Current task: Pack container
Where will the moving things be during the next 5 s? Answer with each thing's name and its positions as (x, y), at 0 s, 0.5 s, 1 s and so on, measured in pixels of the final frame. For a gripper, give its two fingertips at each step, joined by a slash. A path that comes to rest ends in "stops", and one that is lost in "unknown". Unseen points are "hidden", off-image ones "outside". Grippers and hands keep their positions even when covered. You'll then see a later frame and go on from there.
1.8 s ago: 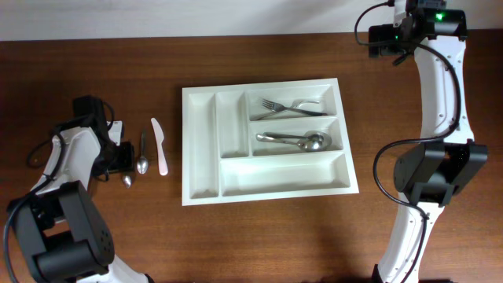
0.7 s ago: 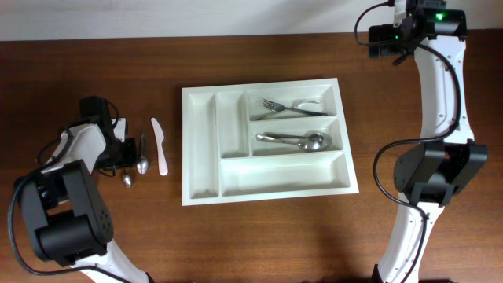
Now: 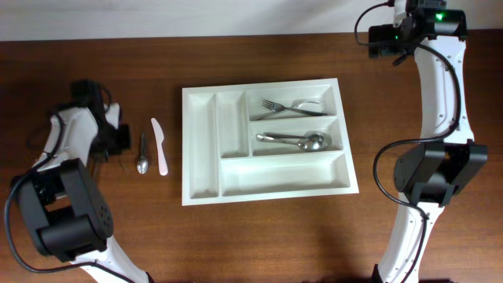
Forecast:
small metal teaspoon: (116, 153) (165, 125) (213, 111) (233, 123) (237, 132) stops
small metal teaspoon: (142, 155) hidden hidden hidden hidden (142, 155) (142, 155) (142, 155) (145, 154) (146, 153) (139, 141)
robot's left gripper: (122, 153)/(122, 153) (156, 110)/(156, 110) (226, 106)/(226, 106) (232, 124)/(241, 124) (200, 104)/(214, 104) (131, 97)/(147, 96) (128, 129)/(143, 128) (137, 150)/(150, 148) (140, 153)/(153, 152) (145, 153)/(149, 152) (140, 144)/(141, 143)

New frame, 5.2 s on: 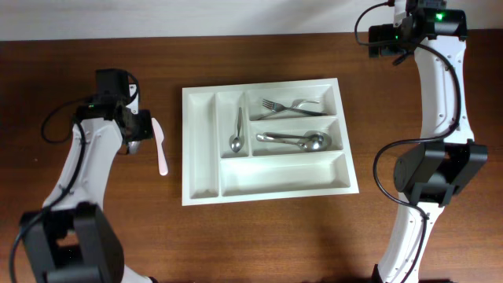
small metal teaspoon: (134, 134) (192, 126) (230, 125) (235, 129) (230, 131) stops
pale pink plastic knife: (160, 146) (160, 146) hidden (160, 146) (160, 146) (160, 146) (160, 146) (161, 146) (164, 144) (164, 128) (183, 110)
robot's left gripper: (136, 131)/(138, 131) (194, 123)/(196, 123) (232, 124)/(233, 124) (234, 124)/(243, 123) (183, 121)/(199, 118) (149, 134)/(166, 130) (154, 147)/(170, 145) (160, 155)/(176, 153) (165, 155)/(169, 154) (155, 129)/(159, 129) (194, 123)/(198, 123)

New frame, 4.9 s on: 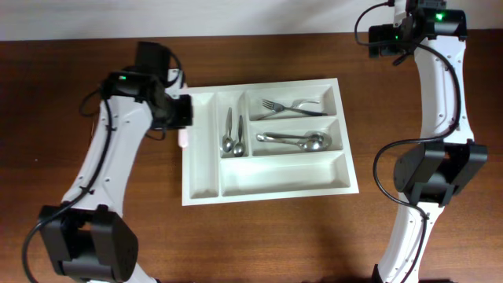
pale pink plastic knife: (182, 109) (187, 113) (193, 117) (198, 121) (199, 127) (200, 133) stops
robot's left gripper: (183, 121)/(187, 121) (224, 118)/(228, 118) (227, 127)/(231, 127) (197, 130)/(201, 130) (191, 130)/(206, 130) (101, 136)/(120, 133) (65, 148)/(81, 145) (93, 161)/(107, 161) (95, 158)/(109, 159) (96, 156)/(110, 158) (105, 162)/(105, 162)

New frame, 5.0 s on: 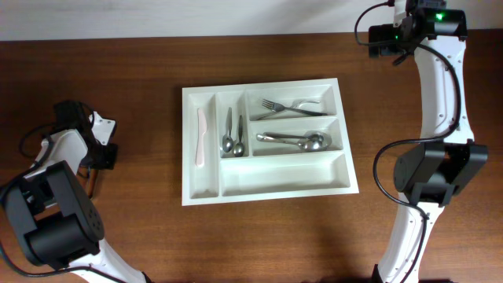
long metal tongs: (97, 160) (131, 118) (204, 123) (235, 147) (266, 171) (273, 176) stops
robot's left gripper: (105, 162)/(105, 162) (100, 95)/(100, 95) (232, 124)/(232, 124) (278, 172)/(278, 172) (279, 175)/(282, 189) (274, 121)/(288, 144) (135, 84)/(175, 87) (112, 89)/(153, 88) stops
robot's right gripper: (374, 45)/(414, 41) (374, 45)/(414, 41) (374, 45)/(414, 41) (374, 45)/(414, 41) (374, 45)/(414, 41) (374, 45)/(414, 41) (374, 45)/(414, 41) (374, 45)/(414, 41) (374, 45)/(414, 41) (385, 25)/(430, 20) outside

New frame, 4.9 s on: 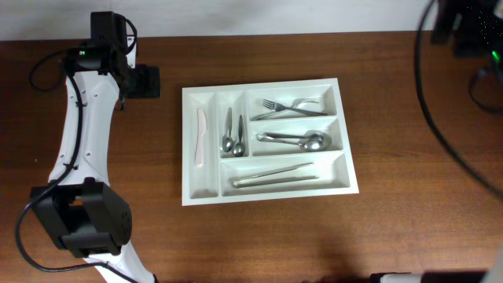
robot's left gripper: (112, 89)/(153, 88) (112, 89)/(153, 88) (112, 89)/(153, 88) (112, 89)/(153, 88) (112, 89)/(153, 88) (112, 89)/(153, 88) (112, 89)/(153, 88) (112, 89)/(153, 88) (112, 89)/(153, 88) (25, 74)/(93, 66) (31, 182)/(102, 173)
robot's right gripper: outside (488, 118)/outside (410, 158)/(475, 157) (372, 166)/(418, 167) (362, 168)/(404, 169) stops

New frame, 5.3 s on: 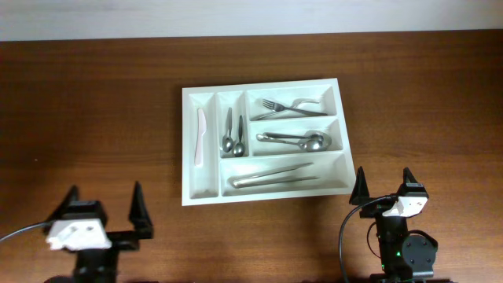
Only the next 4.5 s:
robot's left gripper: (74, 185)/(134, 181) (126, 176)/(170, 178) (133, 182)/(175, 183) (128, 180)/(171, 180) (123, 182)/(166, 179) stops

